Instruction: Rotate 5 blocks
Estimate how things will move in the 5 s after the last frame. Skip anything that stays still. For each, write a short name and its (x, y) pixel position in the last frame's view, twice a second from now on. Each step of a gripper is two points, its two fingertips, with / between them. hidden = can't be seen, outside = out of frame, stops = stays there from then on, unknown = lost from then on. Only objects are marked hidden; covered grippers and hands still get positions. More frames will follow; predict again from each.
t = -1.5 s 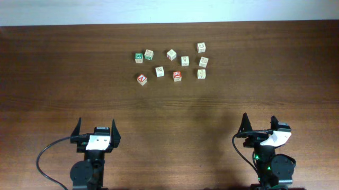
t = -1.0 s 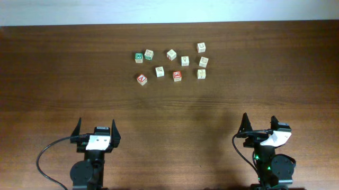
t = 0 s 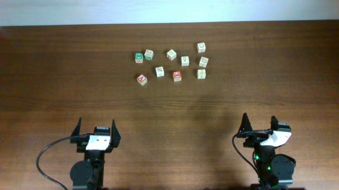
robot's left gripper: (80, 119)/(111, 121) (80, 119)/(110, 121) (84, 118)/(114, 121) (88, 104)/(119, 112) (91, 71)/(120, 80) (103, 67)/(129, 75) (92, 69)/(120, 70) (94, 74)/(121, 74) (100, 75)/(126, 73) (102, 75)/(128, 73) (102, 78)/(128, 75)
robot's right gripper: (246, 114)/(272, 117) (246, 114)/(272, 117) (245, 114)/(271, 116) (241, 107)/(268, 105) (232, 64)/(258, 64) (219, 67)/(242, 66) (210, 60)/(234, 60) (208, 62)/(232, 62) (208, 60)/(232, 60) (197, 70)/(214, 70) (199, 69)/(207, 69)

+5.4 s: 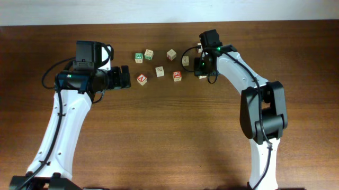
cream block with I marking: (202, 74) (204, 90) (207, 103) stops
red letter block: (177, 76) (177, 76) (177, 76) (178, 78) (179, 80) (190, 101) (192, 102) stops
cream block with diagonal marking: (159, 72) (159, 72) (159, 72) (159, 72) (159, 72) (159, 72) (159, 72) hidden hidden (171, 94) (179, 105)
robot's left gripper: (102, 78)/(128, 75) (102, 79)/(128, 76) (102, 79)/(128, 76) (82, 65)/(111, 60) stops
robot's right gripper: (196, 71)/(205, 70) (202, 87)/(207, 87) (199, 94)/(212, 94) (166, 69)/(178, 66) (176, 78)/(181, 77) (188, 100)/(194, 99) (176, 83)/(187, 81) (152, 69)/(163, 66) (158, 72)/(163, 70) (170, 99)/(176, 98) (165, 95)/(179, 93)

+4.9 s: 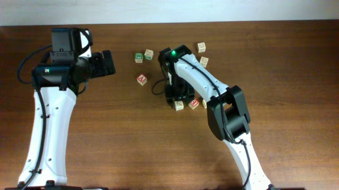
red letter A block: (142, 80) (142, 80) (142, 80) (153, 90) (166, 102) (168, 105) stops
cream block with round marking: (203, 62) (203, 62) (203, 62) (203, 62) (203, 62) (203, 62) (203, 62) (204, 62) (191, 75) (167, 94) (156, 105)
robot's right gripper: (172, 106)/(185, 104) (141, 74)/(156, 73) (138, 72)/(149, 74) (141, 80)/(148, 81) (164, 101)/(170, 100) (163, 104)/(174, 103) (187, 54)/(199, 53) (201, 62)/(208, 63) (200, 75)/(205, 75) (153, 99)/(159, 98) (153, 109)/(161, 107)

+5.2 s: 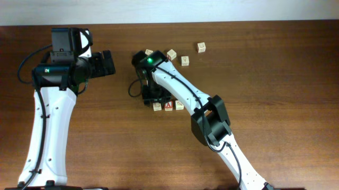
robot's left gripper: (82, 66)/(111, 60) (82, 66)/(111, 60) (82, 66)/(111, 60) (84, 65)/(113, 60) (95, 65)/(122, 60) (113, 68)/(134, 66) (122, 74)/(144, 71) (129, 74)/(153, 72) (132, 77)/(151, 75) (129, 78)/(153, 76) (129, 78)/(153, 76)
robot's right gripper: (149, 105)/(161, 103) (170, 61)/(182, 62) (237, 60)/(254, 63) (225, 84)/(241, 85) (224, 81)/(240, 82) (223, 85)/(234, 86) (229, 82)/(234, 83) (233, 90)/(234, 90) (229, 101)/(229, 101) (214, 103)/(215, 103) (213, 103)/(213, 103)

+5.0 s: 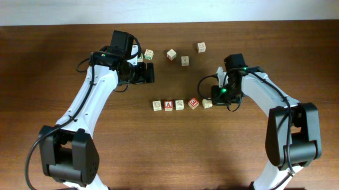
cream block with I marking: (207, 103) (204, 104) (200, 104) (195, 104) (190, 106) (189, 106) (189, 106) (189, 106) (189, 105) hidden hidden
red letter block: (193, 103) (193, 103) (191, 103) (187, 102) (183, 103) stops
robot's right gripper: (213, 103)/(213, 103) (209, 104)/(210, 104) (202, 105)/(202, 105) (199, 102)/(199, 102) (193, 103)/(193, 103) (191, 103)/(192, 103) (189, 104)/(189, 104) (199, 115)/(199, 115) (192, 115)/(193, 115) (191, 111)/(191, 111) (192, 115)/(192, 115)

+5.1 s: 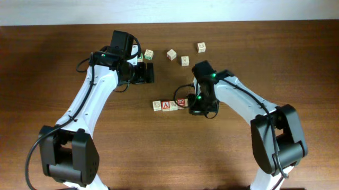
cream block with I marking: hidden (189, 103) (188, 103) (184, 105) (180, 107) stops
red letter block: (181, 103) (181, 103) (180, 104) (176, 105) (172, 106) stops
cream block with diagonal marking: (174, 106) (174, 106) (172, 106) (168, 106) (164, 107) stops
red letter A block: (166, 106) (166, 106) (165, 106) (160, 107) (156, 107) stops
cream block with round marking: (157, 106) (157, 106) (157, 106) (153, 106) (148, 106) stops
robot's left gripper: (129, 78)/(153, 76) (129, 78)/(153, 76) (129, 78)/(153, 76) (129, 78)/(153, 76) (135, 79)/(145, 78) (142, 90)/(142, 90) (148, 97)/(148, 97) (146, 98)/(146, 98) (146, 99)/(146, 99) (147, 98)/(147, 98) (149, 99)/(149, 99)
robot's right gripper: (193, 114)/(193, 114) (197, 100)/(197, 99) (192, 104)/(192, 104) (185, 108)/(186, 108) (181, 88)/(188, 87) (203, 83)/(207, 84) stops

